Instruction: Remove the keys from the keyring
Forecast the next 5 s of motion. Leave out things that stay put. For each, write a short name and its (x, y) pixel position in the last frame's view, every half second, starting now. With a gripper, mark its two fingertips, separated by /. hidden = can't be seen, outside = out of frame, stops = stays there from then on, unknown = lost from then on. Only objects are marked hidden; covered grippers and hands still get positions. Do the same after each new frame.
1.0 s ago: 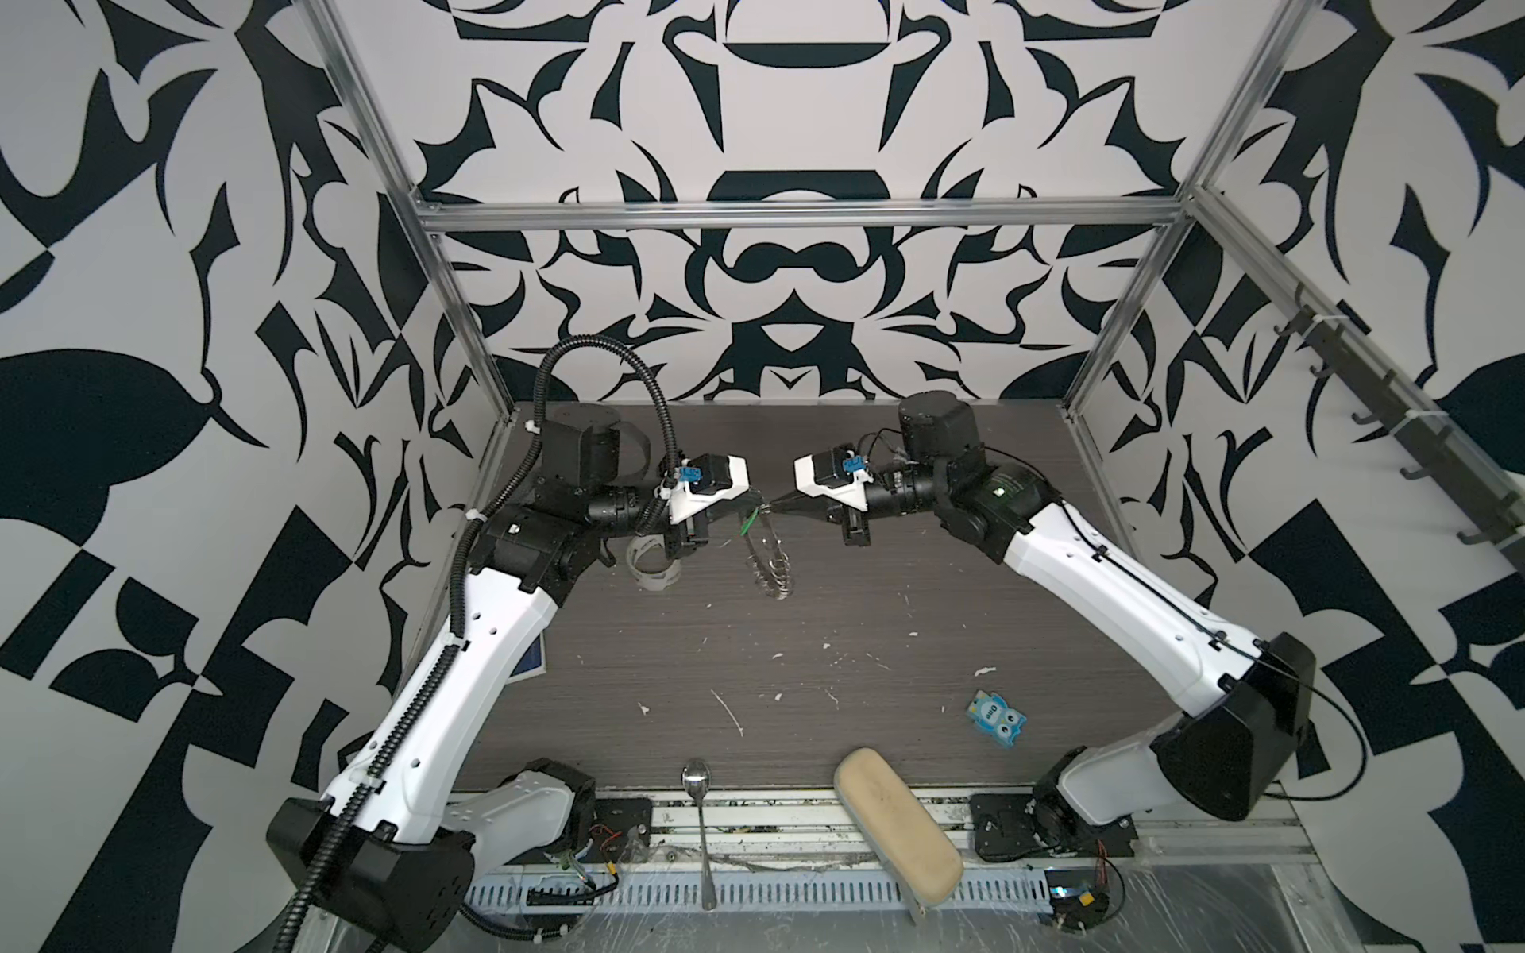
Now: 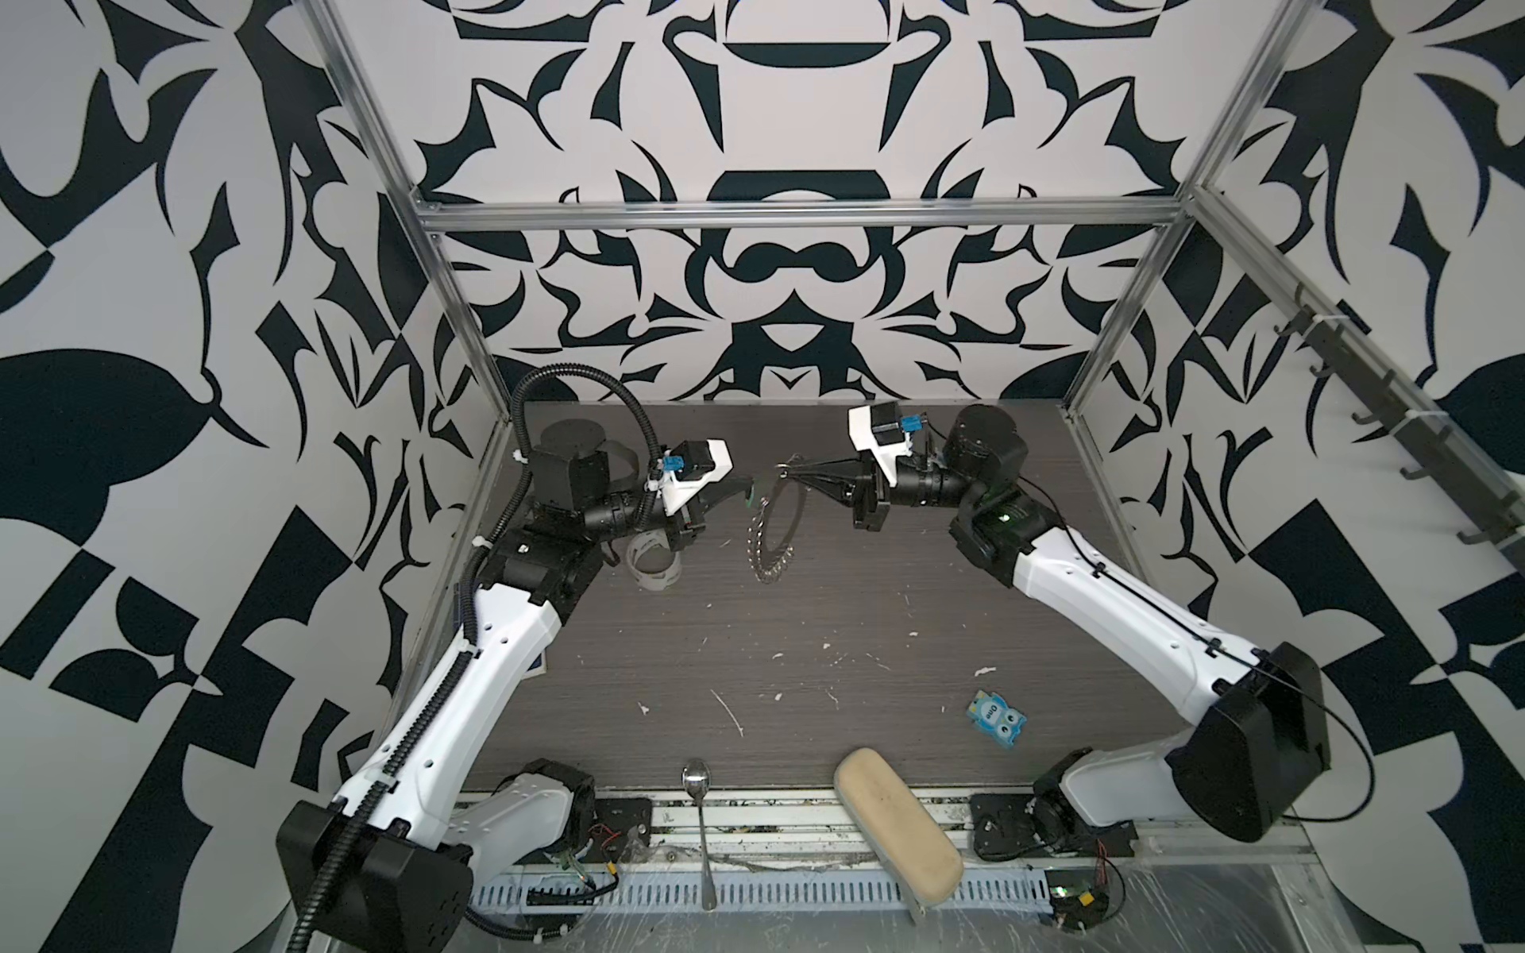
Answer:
large metal keyring disc: (774, 522) (805, 517) (868, 540) (926, 575) (924, 581) stops
key with green tag: (753, 498) (739, 496) (722, 519) hidden hidden (746, 581) stops
robot's left gripper: (750, 480)/(750, 480) (735, 461)/(735, 461) (718, 523)/(718, 523) (722, 576)/(722, 576) (721, 557)/(742, 566) (717, 533)/(745, 545) (717, 531)/(746, 544) (712, 522)/(744, 535) (667, 501)/(723, 519) (579, 493)/(644, 491) (542, 534)/(604, 522)
robot's right gripper: (791, 472)/(791, 472) (814, 478)/(814, 478) (891, 517)/(891, 517) (951, 547)/(951, 547) (949, 556)/(949, 556) (960, 565)/(960, 565) (937, 554)/(937, 554) (915, 543)/(915, 543) (950, 500)/(1015, 494) (977, 548)/(1037, 554) (974, 550)/(1034, 556)

